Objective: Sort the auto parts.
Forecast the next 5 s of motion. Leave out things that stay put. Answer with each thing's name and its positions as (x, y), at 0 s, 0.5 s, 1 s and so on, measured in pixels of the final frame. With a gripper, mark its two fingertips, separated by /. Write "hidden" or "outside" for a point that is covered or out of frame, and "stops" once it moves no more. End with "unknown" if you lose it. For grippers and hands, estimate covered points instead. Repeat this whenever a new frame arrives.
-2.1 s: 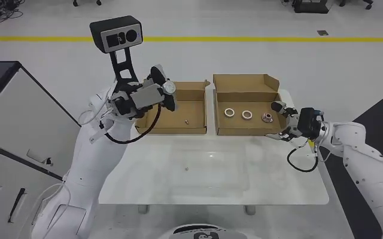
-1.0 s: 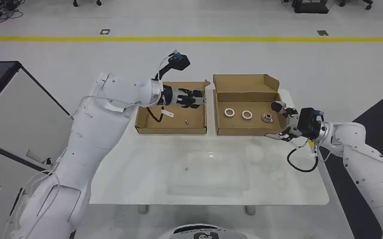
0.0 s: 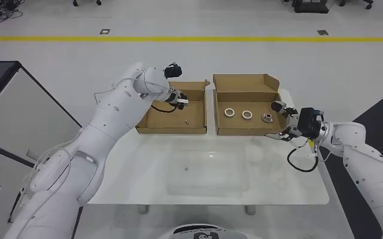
left gripper: (186, 105)/(184, 102) (182, 110)/(180, 107) (178, 115)/(175, 112) (176, 118)/(172, 115) (175, 119)/(172, 116) (184, 112)/(166, 109) (195, 100)/(175, 96) (203, 102)/(186, 96) (203, 131)/(187, 115) (203, 148)/(186, 126) (200, 164)/(186, 143)

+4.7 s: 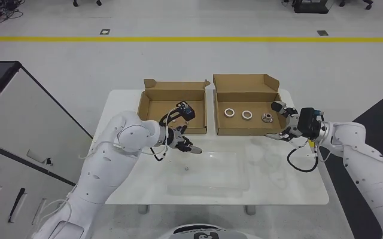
left gripper: (202, 152)/(186, 128) (199, 171)/(186, 152) (196, 173)/(184, 155) (192, 174)/(183, 158) (190, 174)/(183, 160) (188, 174)/(183, 163) (188, 175)/(184, 164) (188, 176)/(184, 163) (188, 177)/(184, 163) (188, 179)/(184, 164) (188, 181)/(185, 166)

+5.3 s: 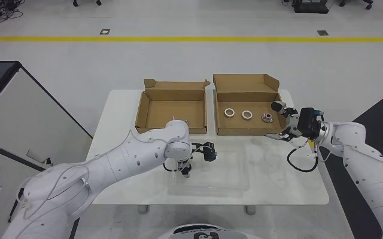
silver socket screw: hidden hidden hidden hidden hidden hidden hidden (210, 146) (209, 142) (210, 141) (201, 129)
left gripper: (188, 177)/(186, 167) (187, 171)/(186, 167) (187, 170)/(186, 166) (189, 168)/(189, 165) (191, 167)/(190, 164) (194, 158)/(194, 154) (203, 150)/(203, 146) (209, 146)/(209, 143) (208, 143)/(208, 139) (209, 142)/(209, 139) (199, 130)/(200, 127)

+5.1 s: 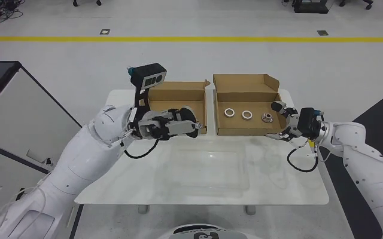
silver socket screw: (199, 126) (193, 119) (187, 112) (132, 103) (156, 107) (147, 106) (141, 106) (161, 110) (161, 109) (167, 106) (187, 102)
left gripper: (196, 127)/(198, 124) (190, 120)/(192, 117) (184, 114)/(186, 110) (128, 105)/(135, 101) (153, 109)/(157, 104) (143, 108)/(149, 103) (137, 107)/(143, 103) (158, 111)/(161, 107) (157, 111)/(160, 107) (164, 108)/(166, 104) (186, 105)/(186, 100)

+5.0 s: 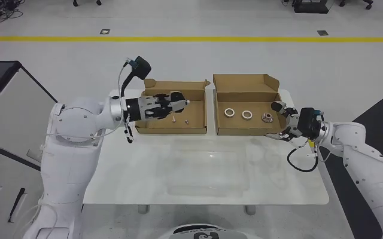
silver socket screw: (187, 102) (180, 104) (177, 102) hidden hidden hidden hidden hidden (160, 114) hidden hidden
left gripper: (186, 105)/(186, 100) (180, 106)/(179, 102) (176, 104)/(175, 101) (169, 107)/(167, 105) (163, 111)/(160, 108) (160, 113)/(155, 110) (164, 112)/(153, 109) (168, 111)/(152, 108) (176, 114)/(158, 107) (182, 126)/(168, 113) (182, 143)/(170, 121)

